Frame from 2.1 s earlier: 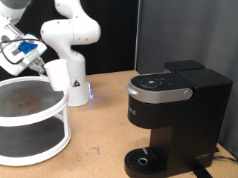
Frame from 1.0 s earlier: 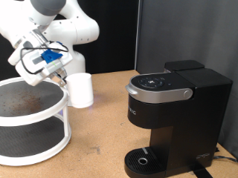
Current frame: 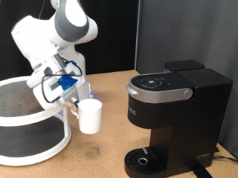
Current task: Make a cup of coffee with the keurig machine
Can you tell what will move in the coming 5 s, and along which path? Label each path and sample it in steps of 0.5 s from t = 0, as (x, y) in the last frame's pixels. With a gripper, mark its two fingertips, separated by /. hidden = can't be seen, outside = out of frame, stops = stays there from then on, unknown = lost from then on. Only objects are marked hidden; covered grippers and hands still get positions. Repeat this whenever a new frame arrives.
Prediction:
white mug: (89, 116) (100, 130) (113, 136) (125, 141) (133, 142) (138, 149) (139, 150) stops
robot gripper: (75, 109)/(78, 104) (86, 123)/(89, 118) (98, 130)/(101, 125) (110, 135)/(113, 130) (119, 136)/(122, 131) (124, 142)/(127, 138) (122, 145)/(126, 136) (110, 146)/(116, 130) (100, 138)/(107, 120) (101, 127)/(107, 110) (109, 108)/(114, 93)

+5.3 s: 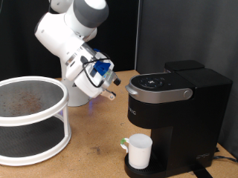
robot gripper: (113, 97)/(118, 83) (119, 73)/(123, 61) (121, 54)/(125, 44) (127, 45)/(128, 38) (137, 44)/(136, 39) (148, 41)/(140, 40) (159, 40)/(141, 40) (167, 48)/(148, 46) (163, 62)/(150, 59) (155, 73)/(149, 71) (152, 78)/(149, 77)

